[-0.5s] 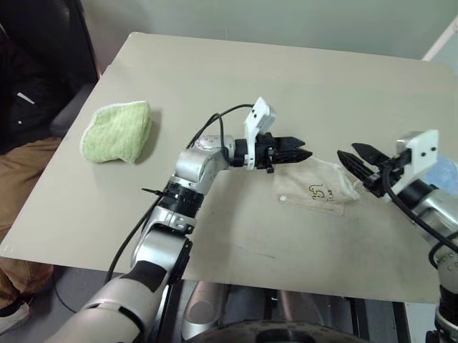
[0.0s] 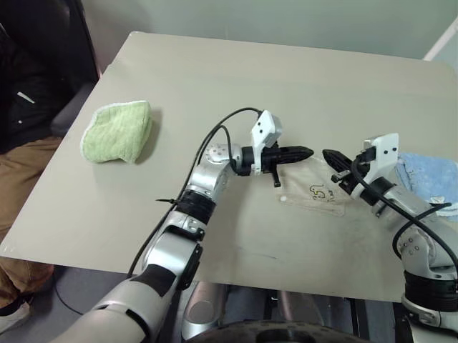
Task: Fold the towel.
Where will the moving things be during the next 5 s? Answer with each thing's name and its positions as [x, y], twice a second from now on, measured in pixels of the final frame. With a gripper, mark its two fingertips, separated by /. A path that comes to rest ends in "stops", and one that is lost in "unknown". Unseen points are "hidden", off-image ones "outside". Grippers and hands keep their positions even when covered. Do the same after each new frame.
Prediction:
beige embroidered towel: [313, 184] [312, 184] [310, 184] [310, 184] [310, 184] [303, 182] [301, 183] [327, 156] [432, 133] [443, 174] [441, 174]
left gripper: [313, 152]/[313, 153] [306, 168]/[307, 169] [299, 184]/[300, 185] [284, 171]/[285, 173] [273, 168]/[273, 170] [268, 170]/[268, 171] [268, 170]/[269, 171] [271, 169]/[272, 170] [281, 170]/[281, 171] [286, 171]/[286, 173] [286, 171]/[287, 173]
right gripper: [324, 150]/[323, 152] [324, 160]/[323, 162] [324, 171]/[323, 172] [344, 170]/[336, 168] [344, 182]/[339, 178] [324, 191]/[318, 186] [315, 191]/[313, 189] [341, 158]/[339, 156] [444, 130]/[442, 129] [454, 174]/[453, 172] [448, 175]/[447, 173]

